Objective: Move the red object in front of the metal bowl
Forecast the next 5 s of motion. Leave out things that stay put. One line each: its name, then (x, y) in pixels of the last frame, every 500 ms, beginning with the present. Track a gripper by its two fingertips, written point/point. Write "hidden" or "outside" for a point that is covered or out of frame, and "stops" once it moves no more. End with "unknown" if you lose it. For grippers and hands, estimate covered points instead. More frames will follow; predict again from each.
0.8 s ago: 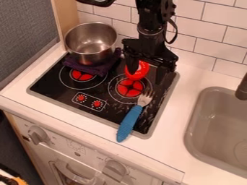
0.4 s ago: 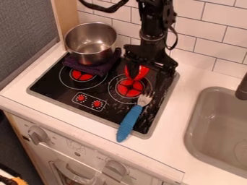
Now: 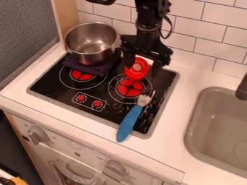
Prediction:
red toy tomato half: (137, 69) (137, 69) (137, 69) (136, 68) (131, 67) (88, 65) (57, 70) (45, 80) (46, 78) stops
metal bowl: (91, 43) (91, 43) (91, 43) (92, 38) (88, 41) stops
black robot gripper: (129, 68)/(154, 76) (121, 66)/(146, 73) (113, 65)/(139, 70) (123, 73)/(143, 76) (120, 73)/(139, 75) (78, 72)/(97, 74) (47, 77)/(66, 79) (35, 87)/(54, 89) (35, 87)/(56, 87) (30, 86)/(57, 88) (30, 77)/(56, 81)

